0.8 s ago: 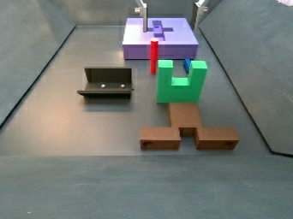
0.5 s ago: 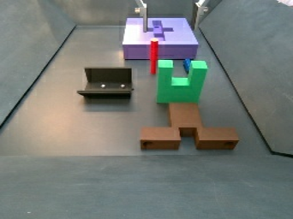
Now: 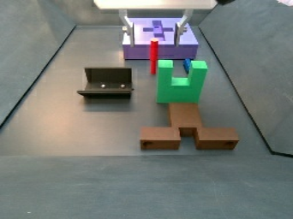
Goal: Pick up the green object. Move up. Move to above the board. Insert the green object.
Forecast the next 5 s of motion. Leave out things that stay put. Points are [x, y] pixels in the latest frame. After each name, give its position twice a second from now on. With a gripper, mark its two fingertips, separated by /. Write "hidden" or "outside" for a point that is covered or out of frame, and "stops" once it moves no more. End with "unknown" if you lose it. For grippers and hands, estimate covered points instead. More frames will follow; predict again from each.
green U-shaped block: [180, 83] [180, 83] [180, 83] [180, 83] [178, 82] [178, 83] [180, 83] [181, 80] [182, 69] [190, 27] hidden
gripper: [133, 43]/[174, 44] [137, 54]/[176, 54] [139, 64]/[176, 64] [140, 73]/[176, 73] [141, 75]/[177, 74] [152, 76]/[168, 76] [154, 76]/[170, 76] [154, 75]/[170, 74] [152, 65]/[169, 65] [156, 12]/[178, 12] outside

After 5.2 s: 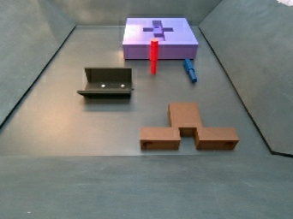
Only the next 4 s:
green U-shaped block: hidden hidden hidden [163, 0] [157, 3] [159, 6] [160, 11] [160, 15] [160, 20]
gripper: outside outside outside outside outside outside [142, 4]/[153, 4] [142, 7]/[153, 7] [143, 13]/[154, 14]

